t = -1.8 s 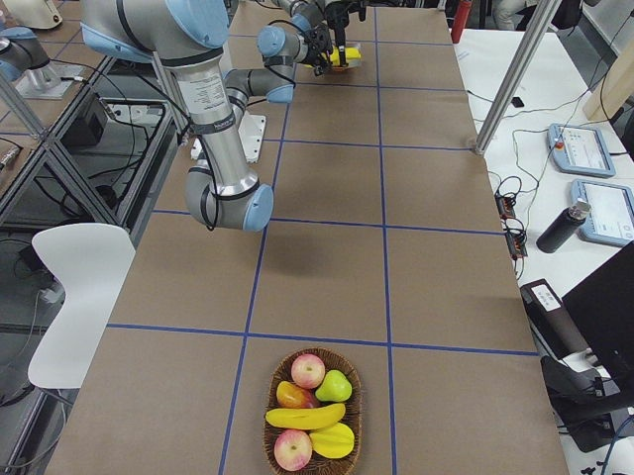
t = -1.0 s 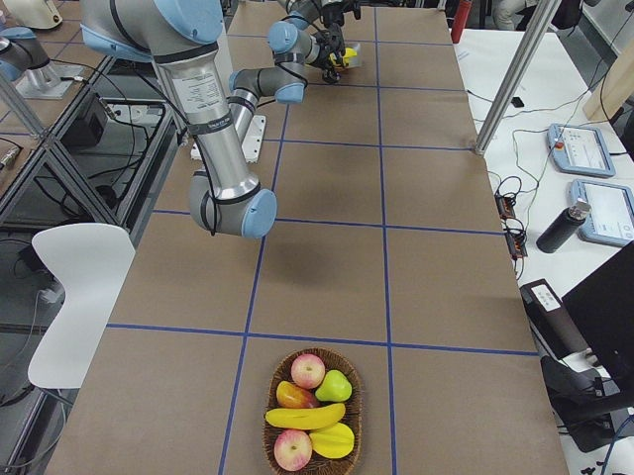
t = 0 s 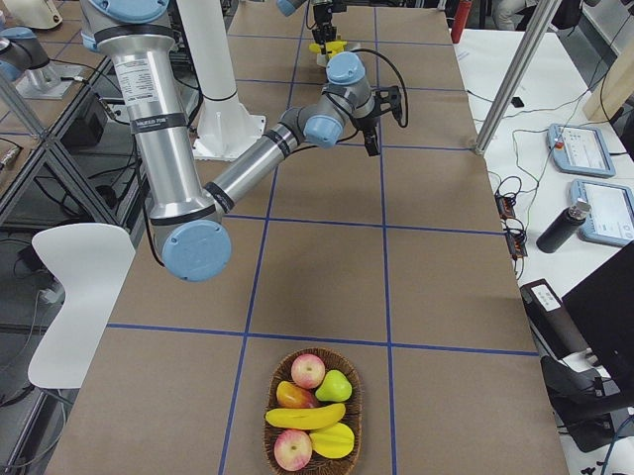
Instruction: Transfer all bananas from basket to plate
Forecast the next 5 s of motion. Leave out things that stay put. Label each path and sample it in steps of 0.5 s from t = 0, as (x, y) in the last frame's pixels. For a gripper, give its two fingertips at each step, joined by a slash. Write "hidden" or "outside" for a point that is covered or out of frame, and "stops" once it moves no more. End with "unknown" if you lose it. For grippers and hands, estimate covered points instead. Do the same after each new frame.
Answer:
robot's left gripper: (328, 57)/(323, 58) (329, 52)/(323, 54) (332, 54)/(326, 56) (333, 56)/(327, 59) (339, 53)/(325, 59) stops
robot's right gripper: (373, 127)/(377, 152) (379, 161)/(384, 188) (381, 181)/(387, 209) (379, 192)/(385, 221) (380, 198)/(384, 227) (378, 219)/(382, 248) (378, 241)/(380, 270) (368, 257)/(371, 286) (352, 297)/(360, 328) (341, 346)/(346, 386) (332, 375)/(334, 416)

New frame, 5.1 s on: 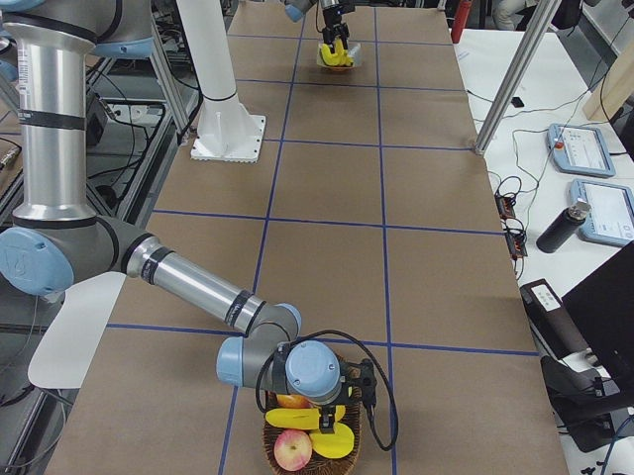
long yellow banana: (306, 417) (306, 418) (307, 418) (311, 414) (314, 411) (340, 354) (372, 281) (404, 208) (407, 151) (397, 101) (382, 73)
robot's left gripper: (344, 53)/(332, 57) (345, 53)/(333, 57) (344, 54)/(332, 58) (343, 54)/(332, 58) (344, 54)/(332, 58) (344, 55)/(332, 58) (346, 58)/(336, 60) (352, 61)/(345, 60) (357, 59)/(352, 52) (351, 61)/(347, 50) (336, 69)/(332, 56)
robot's right gripper: (330, 376)/(331, 417) (319, 387)/(318, 424) (315, 397)/(314, 428) (313, 401)/(313, 430) (319, 404)/(320, 424) (345, 381)/(348, 401) (399, 312)/(401, 331) (420, 207)/(420, 222) (413, 133)/(411, 147) (396, 90)/(393, 104) (375, 67)/(374, 81)

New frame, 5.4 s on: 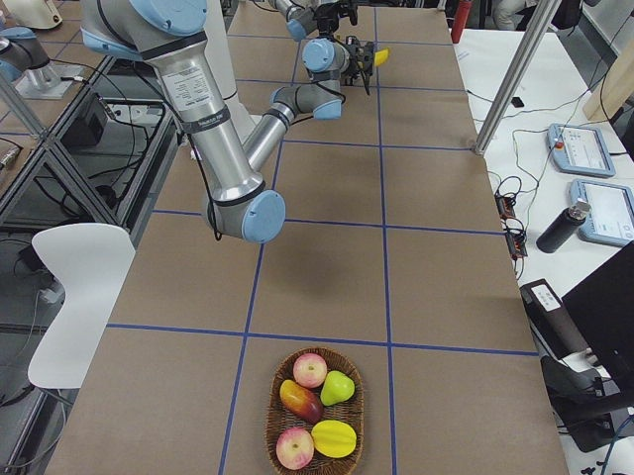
long yellow banana: (369, 60) (360, 55) (355, 53) (353, 52) (351, 42) (350, 31) (346, 29) (341, 41) (339, 45) stops
robot's left gripper: (330, 69)/(325, 56) (329, 69)/(323, 56) (327, 68)/(325, 63) (328, 69)/(326, 63) (332, 59)/(329, 56) (334, 40)/(332, 38) (330, 38)/(330, 38) (323, 51)/(323, 53) (321, 53)/(320, 54) (322, 52)/(321, 54) (325, 48)/(322, 51)
robot's right gripper: (361, 57)/(361, 71) (352, 51)/(352, 65) (349, 48)/(349, 64) (358, 45)/(357, 75) (379, 79)/(376, 108) (385, 123)/(384, 152) (375, 170)/(376, 200) (362, 202)/(365, 235) (361, 206)/(364, 239) stops

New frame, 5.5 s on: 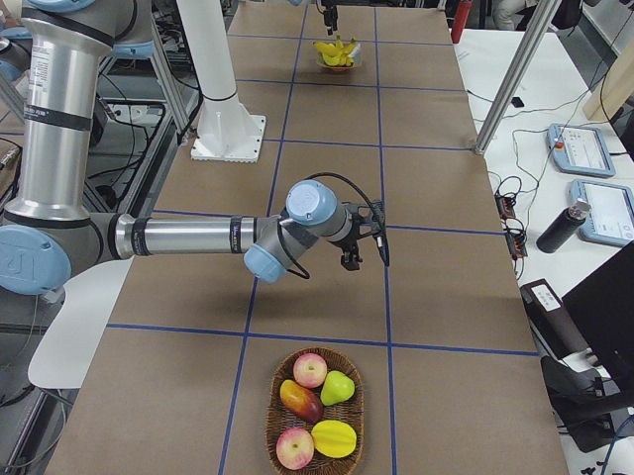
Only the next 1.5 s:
robot's left gripper: (333, 35)/(328, 39) (345, 4)/(338, 12) outside outside
robot's right gripper: (357, 225)/(359, 259) (341, 266)/(345, 300) (320, 298)/(324, 333) (306, 313)/(305, 350)

